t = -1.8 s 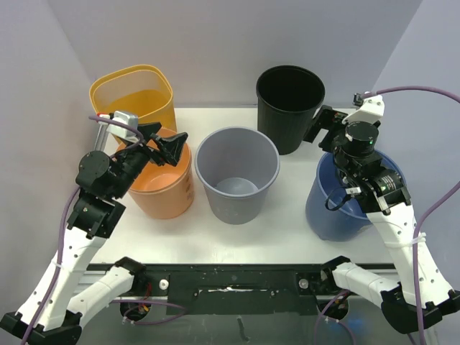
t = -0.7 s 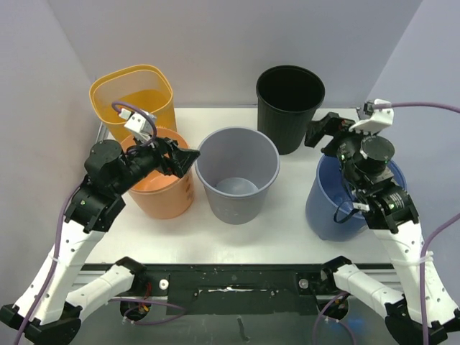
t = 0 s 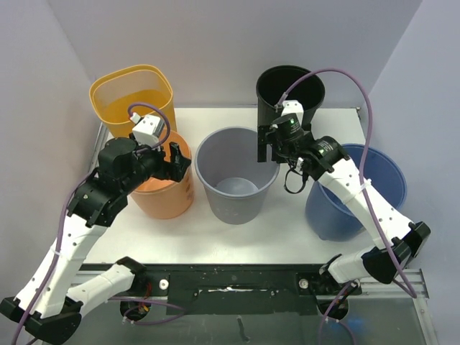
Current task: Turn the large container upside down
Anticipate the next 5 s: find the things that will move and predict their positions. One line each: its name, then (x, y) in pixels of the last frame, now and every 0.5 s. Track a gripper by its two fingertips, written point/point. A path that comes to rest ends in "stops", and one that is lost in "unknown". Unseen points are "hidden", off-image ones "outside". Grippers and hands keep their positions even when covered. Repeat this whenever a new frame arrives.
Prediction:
gray plastic bin: (237, 174) (249, 166) (258, 161) (265, 160) (271, 158) (243, 160) (201, 162) (206, 167) (206, 171) (206, 172) (208, 168)
orange plastic bucket: (157, 173) (157, 173) (148, 177) (132, 185) (116, 192) (109, 194) (105, 196) (98, 198) stops
robot's left gripper: (168, 153)/(190, 160) (175, 142)/(197, 150) (198, 121)/(219, 129) (194, 143)/(214, 146) (149, 146)/(171, 144) (155, 134)/(175, 129) (151, 114)/(170, 107) (156, 116)/(176, 109) (174, 133)/(193, 128) (165, 146)/(185, 141) (163, 153)/(183, 148)
robot's right gripper: (262, 152)/(290, 150) (277, 153)/(278, 153) (290, 139)/(317, 140) (256, 145)/(283, 134) (230, 172)/(250, 158) (234, 164)/(235, 164) (199, 146)/(200, 145) (223, 155)/(224, 155) (235, 174)/(242, 174) (238, 163)/(250, 163) (241, 150)/(245, 150)

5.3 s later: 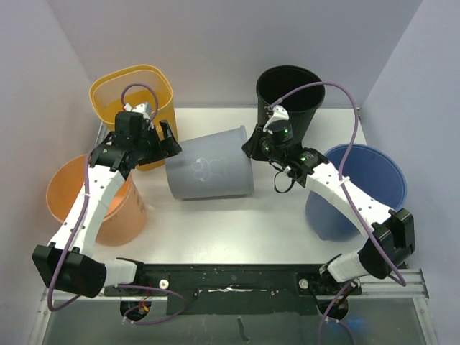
gray plastic bin: (211, 165) (215, 162) (225, 158) (223, 154) (212, 155) (206, 160) (207, 159) (207, 157) (208, 155) (212, 148) (227, 122)
robot's left gripper: (160, 155)/(180, 149) (166, 168)/(184, 160) (183, 155)/(196, 149) (191, 135)/(197, 130) (198, 130)/(200, 128) (211, 138)/(213, 136) (196, 142)/(208, 148) (197, 178)/(210, 188) (196, 178)/(210, 188) (206, 166)/(220, 173) (215, 137)/(232, 141)
robot's right gripper: (245, 147)/(247, 147) (249, 147)/(251, 148) (261, 145)/(263, 146) (268, 147)/(270, 148) (254, 168)/(256, 169) (239, 154)/(257, 158) (273, 140)/(298, 143) (279, 139)/(305, 143) (280, 139)/(306, 143) (299, 137)/(329, 143) (311, 166)/(343, 170)

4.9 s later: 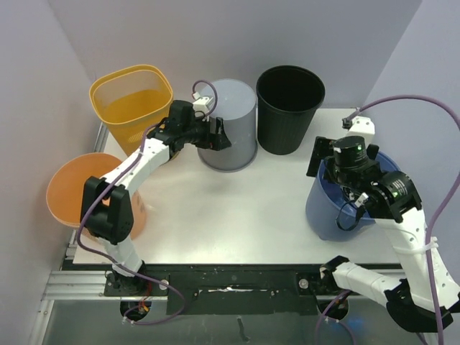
gray plastic bin: (226, 125) (229, 108) (229, 105) stops
blue plastic bucket: (355, 191) (355, 191) (335, 187) (322, 180) (321, 175) (293, 170) (222, 179) (231, 184) (239, 185) (240, 186) (242, 188)
robot's left gripper: (215, 140)/(231, 144) (211, 118)/(228, 119) (209, 115)/(227, 117) (189, 111)/(207, 113) (191, 115)/(209, 116) (175, 115)/(192, 114) (170, 111)/(188, 111) (192, 126)/(209, 127) (184, 159)/(201, 155) (188, 164)/(200, 157) (193, 166)/(203, 159)
robot's right gripper: (313, 163)/(344, 167) (305, 184)/(335, 185) (282, 178)/(311, 177) (284, 165)/(303, 164) (279, 172)/(290, 171) (259, 165)/(260, 164) (242, 157)/(243, 158) (263, 165)/(264, 166) (271, 166)/(275, 169) (273, 168)/(279, 171) (275, 169)/(286, 175)

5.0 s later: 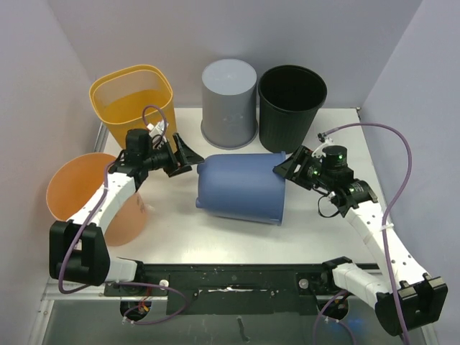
blue plastic bucket: (242, 188) (246, 189) (246, 190) (246, 190) (247, 190) (244, 182) (235, 163) (247, 166) (261, 165) (263, 170) (327, 178)
robot's left gripper: (193, 167)/(204, 160) (197, 169)/(207, 162) (200, 171)/(210, 164) (201, 171)/(211, 164) (205, 172)/(214, 166) (207, 165)/(215, 157) (213, 124)/(219, 119) (247, 138)/(251, 135) (246, 131)/(252, 128) (232, 146)/(242, 143) (305, 165)/(314, 166)
robot's right gripper: (276, 170)/(286, 175) (279, 172)/(293, 179) (284, 172)/(296, 177) (287, 175)/(292, 177) (286, 175)/(290, 176) (287, 169)/(288, 170) (282, 172)/(283, 173) (280, 188)/(282, 190) (295, 171)/(311, 180) (324, 148)/(349, 159) (330, 135)/(357, 146)

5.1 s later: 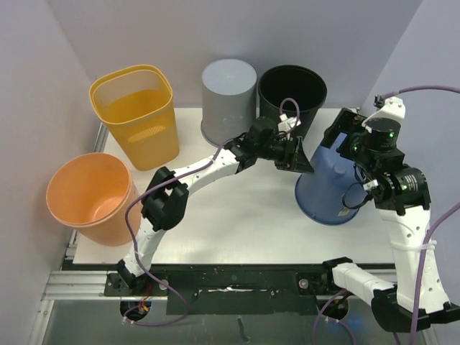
black ribbed bin: (290, 108) (290, 108) (290, 108) (283, 111) (278, 113) (280, 112) (295, 108) (295, 115) (286, 127) (264, 155) (258, 166)
robot's left gripper: (304, 171)/(313, 172) (241, 142)/(253, 145) (208, 146)/(222, 146) (206, 146)/(220, 146) (205, 147)/(219, 146) (204, 146)/(218, 146) (203, 146)/(217, 145) (202, 146)/(216, 145) (199, 146)/(213, 145) (186, 150)/(200, 147) (184, 147)/(199, 144)
robot's right gripper: (327, 131)/(355, 142) (297, 105)/(324, 109) (271, 99)/(294, 96) (261, 116)/(283, 110) (248, 135)/(270, 128) (240, 127)/(263, 118) (239, 153)/(262, 146) (265, 106)/(290, 102) (243, 138)/(265, 131) (207, 168)/(227, 159) (202, 157)/(223, 145)

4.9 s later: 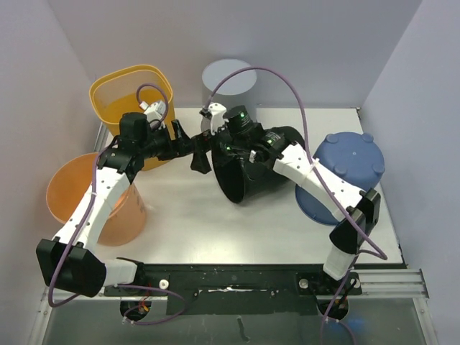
black ribbed bin: (259, 164) (257, 170) (258, 170) (248, 165) (236, 163) (234, 163) (238, 161) (253, 143) (261, 141) (257, 152) (254, 157)
robot's left gripper: (184, 150)/(198, 147) (214, 154)/(231, 153) (228, 167)/(243, 165) (222, 165)/(222, 165) (211, 166)/(212, 166) (209, 167)/(209, 167) (210, 167)/(210, 167) (221, 165)/(222, 165) (229, 178)/(230, 177) (229, 191)/(238, 189) (215, 176)/(225, 176)
robot's right gripper: (192, 166)/(212, 154) (259, 130)/(285, 130) (273, 133)/(299, 136) (280, 133)/(305, 137) (270, 136)/(291, 142) (257, 141)/(275, 146) (258, 137)/(276, 142) (269, 119)/(289, 124) (252, 114)/(272, 114) (234, 123)/(251, 122) (232, 124)/(251, 121)

